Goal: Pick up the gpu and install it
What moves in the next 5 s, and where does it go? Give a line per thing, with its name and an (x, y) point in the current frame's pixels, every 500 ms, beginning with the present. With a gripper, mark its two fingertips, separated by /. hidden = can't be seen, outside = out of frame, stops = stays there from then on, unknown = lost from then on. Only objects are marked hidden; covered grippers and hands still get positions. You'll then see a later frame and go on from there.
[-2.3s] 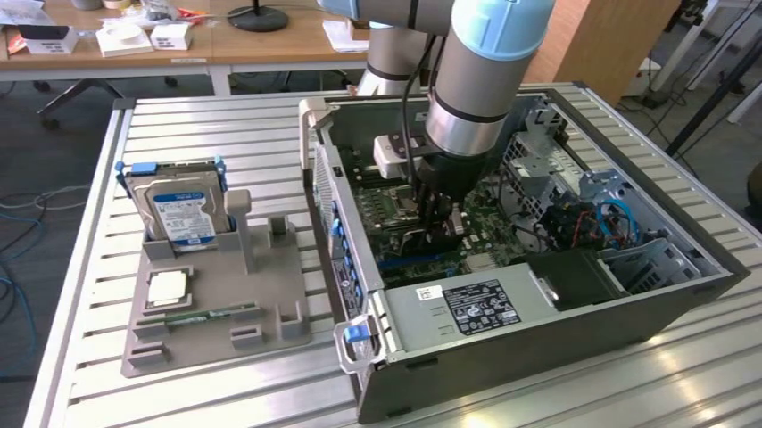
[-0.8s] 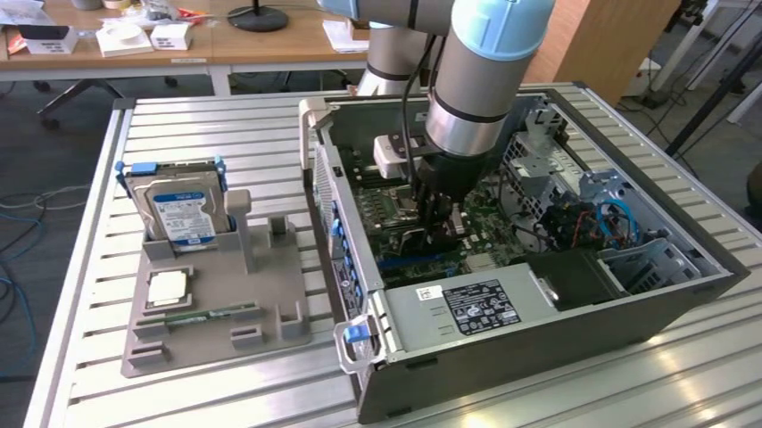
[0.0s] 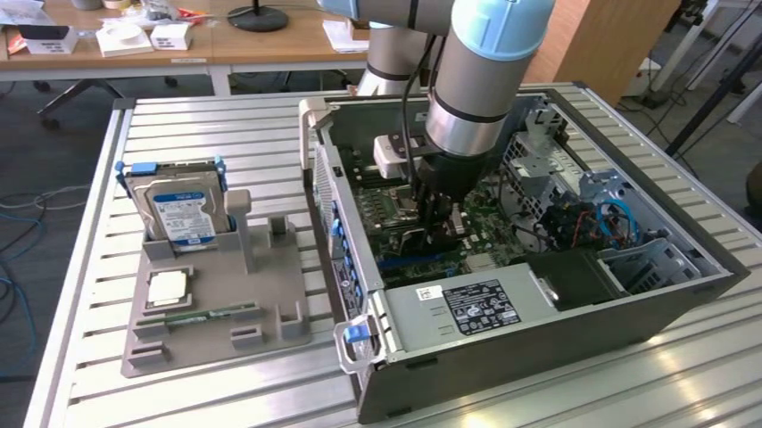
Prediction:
gripper: (421, 234)/(427, 248) (421, 234)/(428, 248) (421, 232)/(428, 250) (422, 228)/(429, 246) (423, 222)/(431, 240) (425, 213)/(433, 232) (427, 205)/(435, 223) (429, 195)/(437, 214) (431, 187)/(440, 206) stops

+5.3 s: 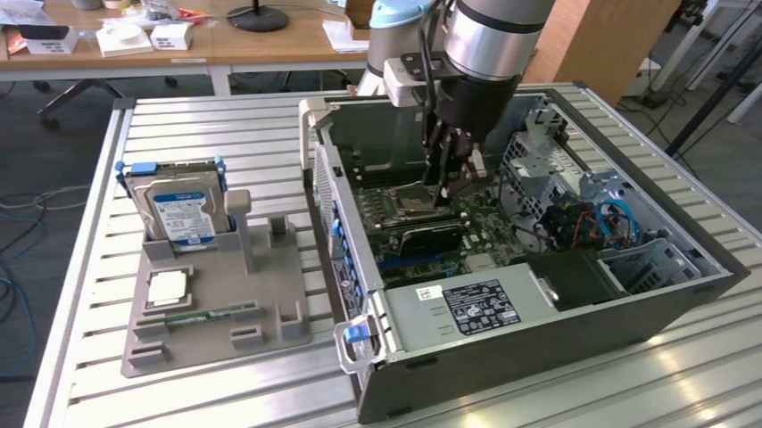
gripper: (431, 185)/(440, 204) (432, 187)/(439, 203) (434, 192)/(437, 198) (435, 195)/(435, 195) (435, 195)/(435, 195) (435, 198)/(435, 198) (434, 201)/(434, 201) (434, 201)/(434, 202) (433, 206)/(433, 206) (431, 211)/(431, 211) (430, 216)/(430, 216)

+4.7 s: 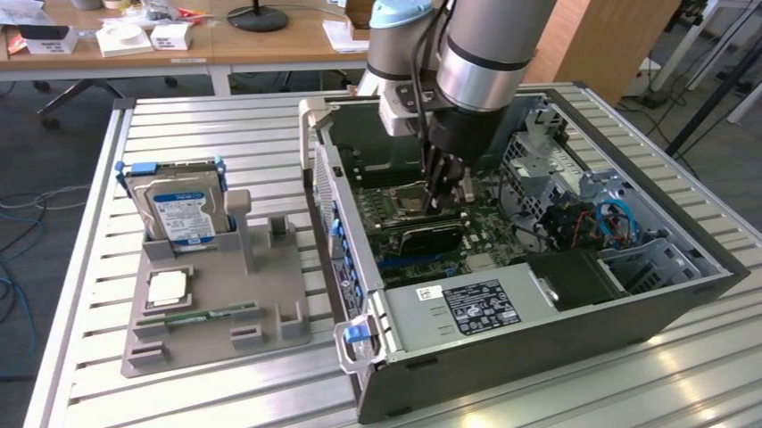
gripper: (431, 213)/(431, 213) (429, 218)/(429, 218) (428, 221)/(428, 221) (427, 221)/(427, 221) (425, 223)/(425, 223) (424, 226)/(424, 226) stops

